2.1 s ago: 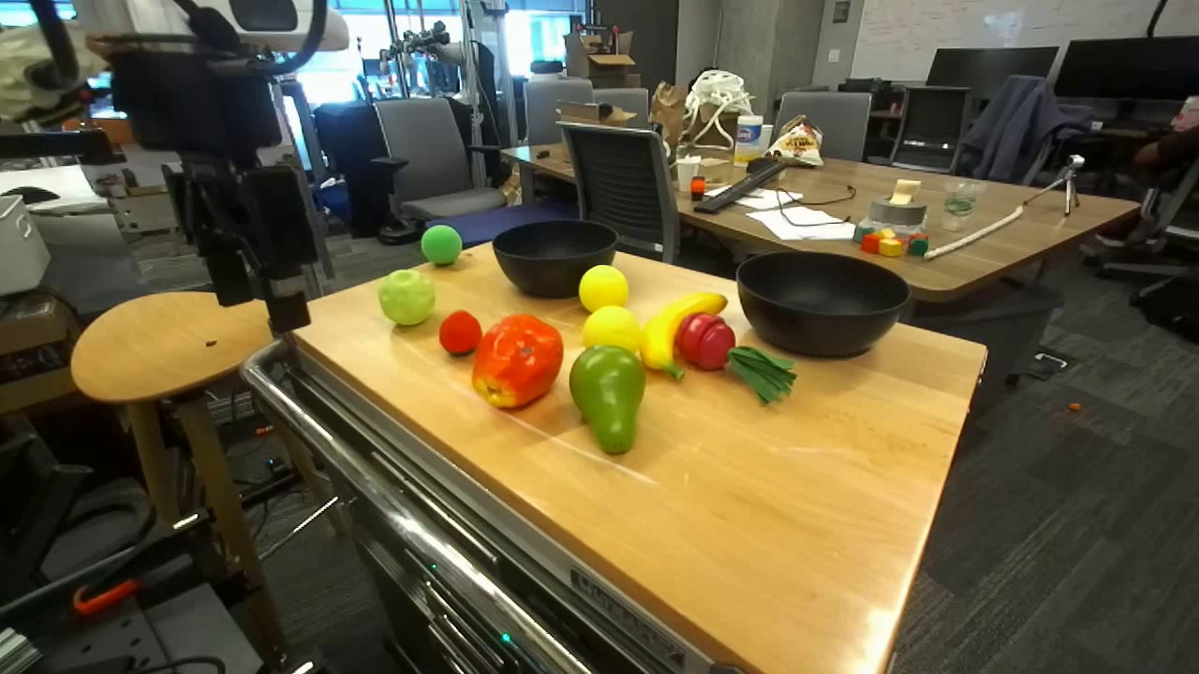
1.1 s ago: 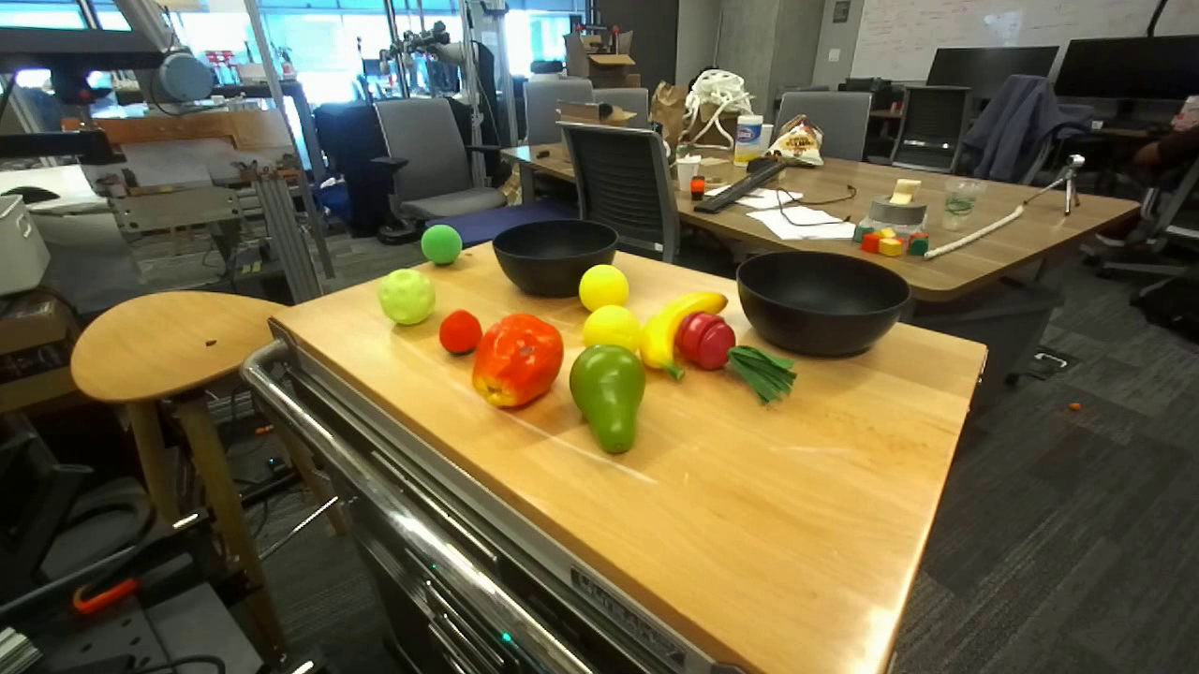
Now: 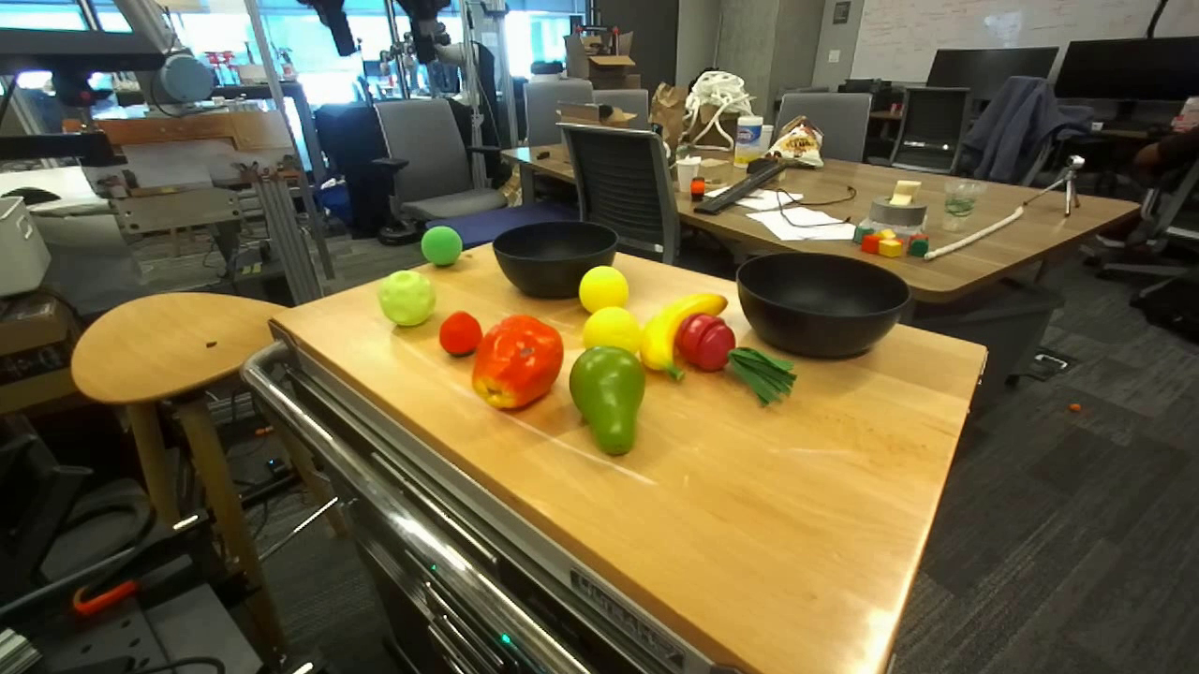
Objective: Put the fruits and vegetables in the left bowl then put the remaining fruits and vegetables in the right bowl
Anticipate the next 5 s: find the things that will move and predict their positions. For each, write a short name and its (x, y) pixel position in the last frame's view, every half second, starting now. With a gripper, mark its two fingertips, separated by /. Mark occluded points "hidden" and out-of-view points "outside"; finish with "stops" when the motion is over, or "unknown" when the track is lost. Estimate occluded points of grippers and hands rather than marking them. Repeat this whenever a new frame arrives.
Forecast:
green lime: (440, 245) (440, 245) (440, 245) (440, 245) (440, 245) (440, 245) (440, 243) (475, 205) (509, 167) (545, 204) (538, 251)
gripper: (427, 62)/(354, 57) (442, 86)/(372, 78) (450, 139)/(392, 127) (467, 203)/(413, 200) (462, 231)/(410, 228) (454, 239)/(403, 236) (461, 247)/(420, 247) (470, 252)/(443, 252) (514, 162)/(486, 168) (565, 219)/(537, 221) (557, 225)/(513, 226)

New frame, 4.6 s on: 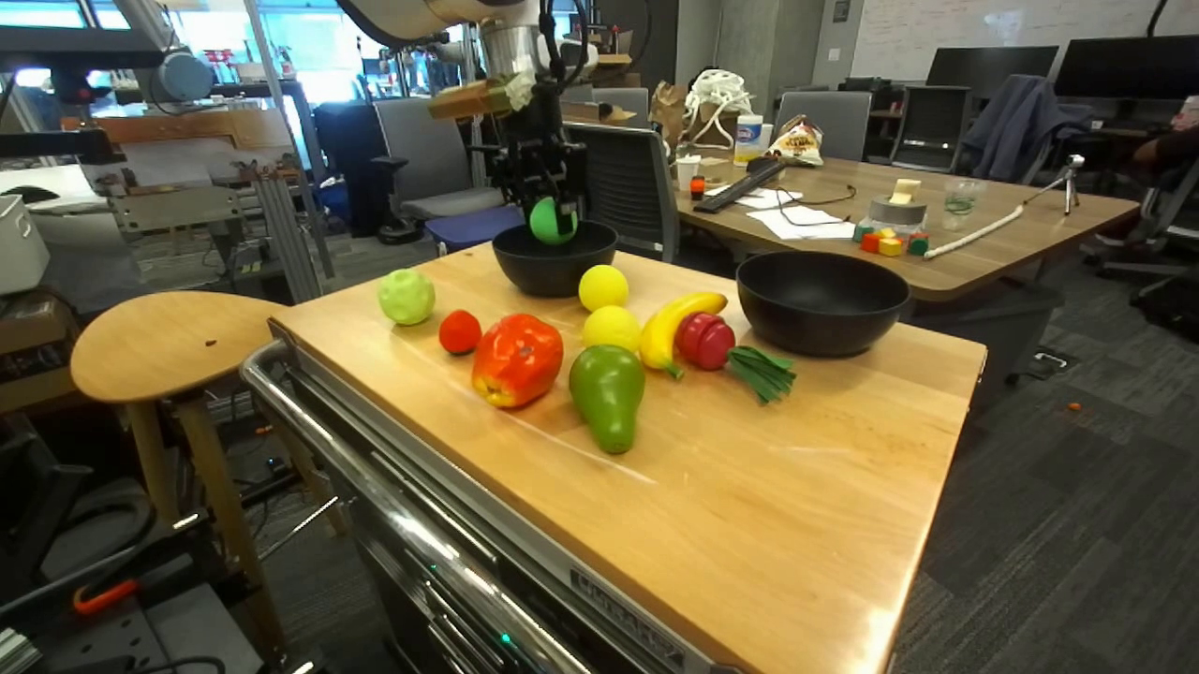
green lime: (553, 221) (536, 257) (538, 257) (533, 262) (530, 262) (530, 262) (530, 262) (530, 262) (528, 261) stops
light green apple: (407, 298) (407, 298) (407, 298) (407, 298) (407, 298) (408, 298) (420, 277) (461, 204) (528, 190) (558, 240) (567, 255)
gripper: (566, 233)/(538, 234) (545, 209)/(498, 212) (479, 185)/(431, 186) (444, 229)/(395, 223) (412, 237)/(359, 233) (431, 287)/(379, 289) (440, 310)/(408, 308) (482, 207)/(459, 206) (558, 217)/(551, 216) (579, 246)/(559, 245) (592, 190)/(549, 189)

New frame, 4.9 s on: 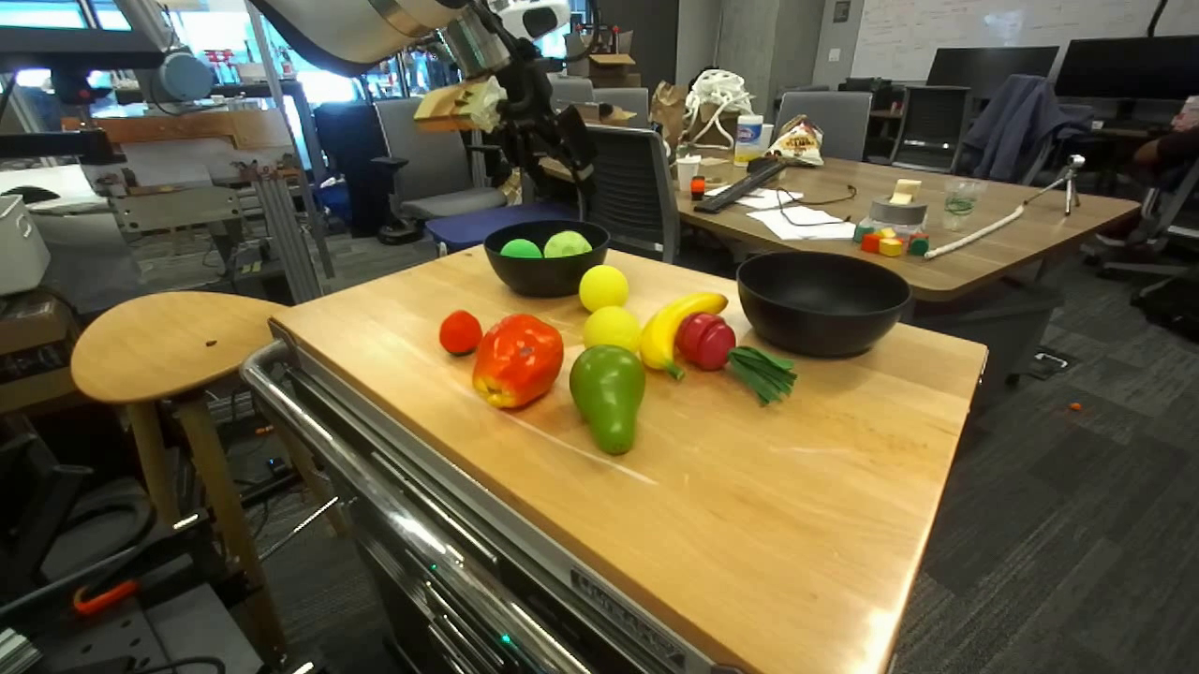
yellow lemon: (603, 288) (603, 288) (603, 288) (603, 288) (603, 288) (603, 288) (603, 284) (585, 274) (555, 260) (525, 246) (536, 264)
gripper: (590, 195)/(549, 194) (597, 226)/(554, 213) (601, 253)/(558, 237) (634, 242)/(588, 231) (643, 268)/(598, 257) (638, 296)/(597, 283) (627, 308)/(601, 300) (621, 267)/(596, 261) (586, 199)/(561, 195) (555, 228)/(519, 223) (537, 201)/(488, 198)

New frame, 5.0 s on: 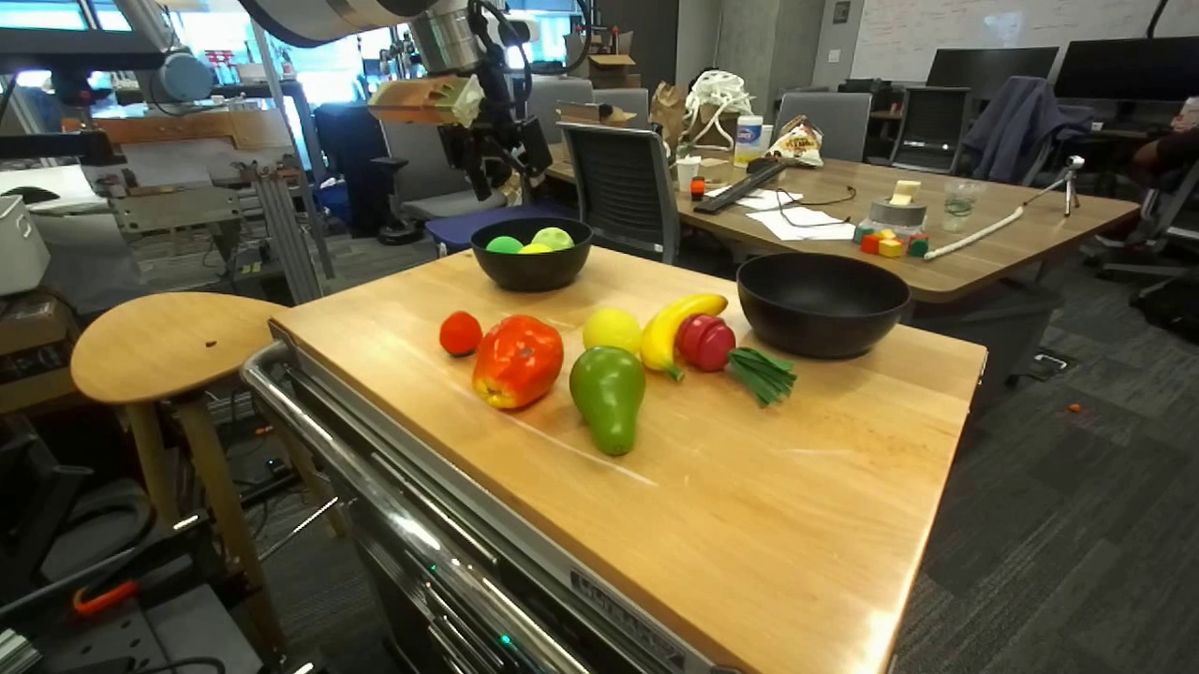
small red tomato: (459, 333) (459, 333) (459, 333) (459, 333) (488, 292) (523, 241) (580, 195) (737, 197) (780, 255) (840, 298) (852, 308)
gripper: (537, 201)/(488, 198) (481, 223)/(422, 215) (473, 253)/(413, 245) (475, 312)/(418, 306) (469, 336)/(423, 332) (475, 331)/(447, 329) (591, 192)/(563, 189) (750, 224)/(724, 216) (783, 257)/(748, 244) (814, 225)/(756, 219) (760, 227)/(715, 211)

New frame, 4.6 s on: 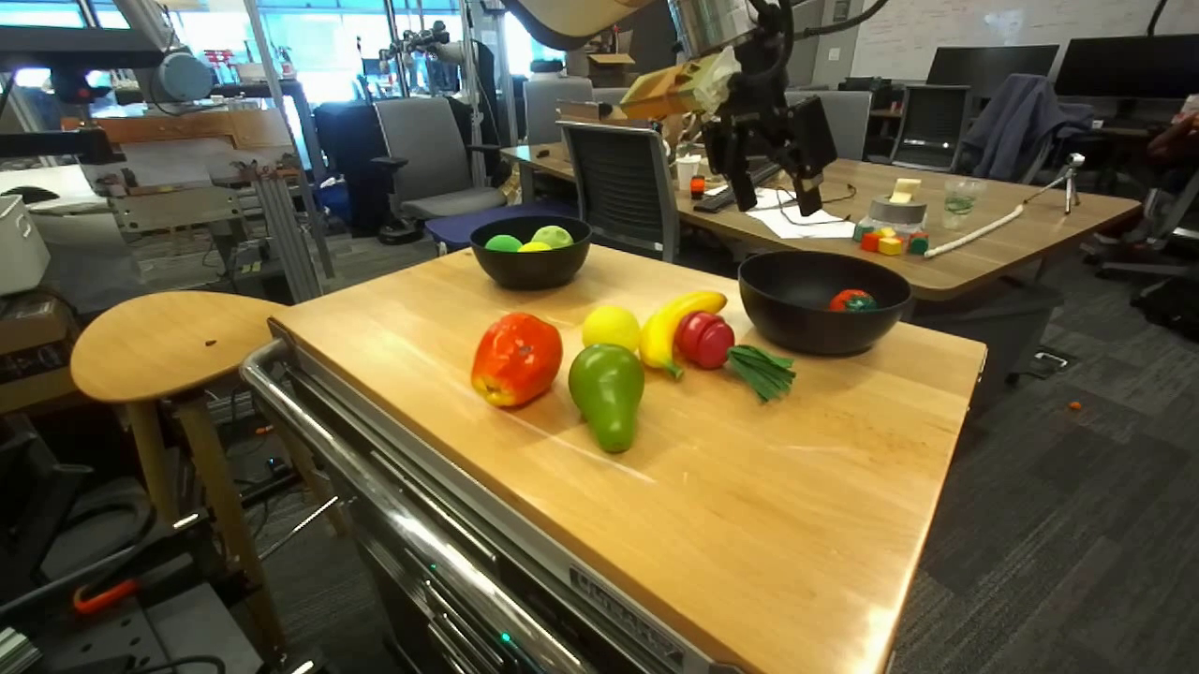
yellow banana: (676, 326) (676, 326) (676, 326) (677, 326) (693, 325) (705, 330) (708, 317) (702, 311) (689, 299) (711, 196) (783, 136)
red radish with green leaves: (729, 354) (729, 354) (729, 354) (730, 355) (748, 352) (764, 350) (766, 346) (762, 333) stops
large black bowl: (824, 301) (824, 301) (824, 301) (824, 301) (824, 301) (824, 301) (828, 301) (843, 298) stops
gripper: (811, 214)/(751, 211) (745, 243)/(705, 220) (694, 307)/(669, 264) (685, 343)/(663, 302) (707, 344)/(683, 307) (718, 363)/(693, 328) (724, 354)/(692, 317) (702, 333)/(675, 298) (684, 323)/(668, 303) (697, 224)/(675, 209) (805, 127)/(776, 115)

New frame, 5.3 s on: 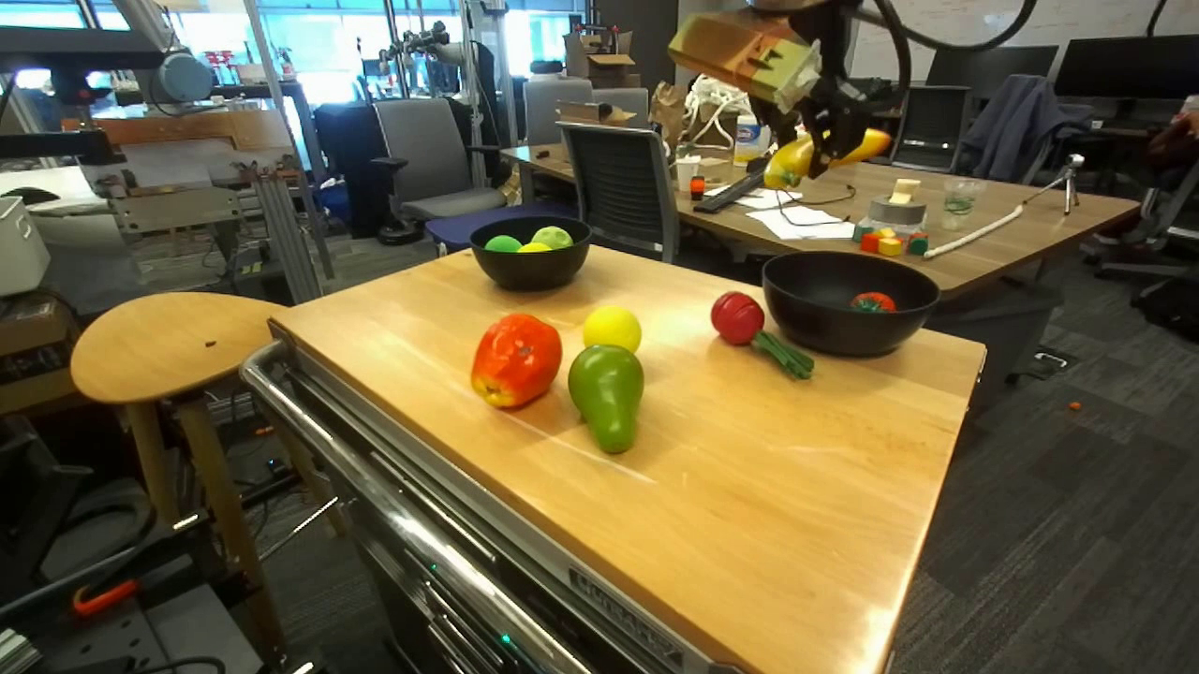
small red tomato: (873, 311) (875, 310) (884, 310) (889, 321) (892, 325) (888, 319) (774, 313) (747, 314) (771, 317) (790, 319) (792, 320)
yellow banana: (824, 155) (811, 223) (817, 240) (837, 228) (839, 232) (817, 260) (744, 300) (673, 296) (690, 266) (715, 244) (746, 241)
red radish with green leaves: (759, 331) (759, 331) (759, 331) (759, 331) (759, 331) (759, 331) (676, 333) (643, 332) stops
large black bowl: (851, 301) (852, 302) (859, 304) (864, 307) (866, 309) (864, 307) (811, 277) (783, 279) (805, 292) (822, 301) (822, 301)
gripper: (818, 180)/(790, 168) (807, 245)/(781, 234) (815, 258)/(788, 248) (832, 248)/(805, 239) (843, 245)/(815, 234) (812, 281)/(785, 268) (740, 322)/(716, 305) (662, 323)/(641, 299) (670, 299)/(649, 275) (710, 260)/(688, 235) (745, 247)/(723, 221)

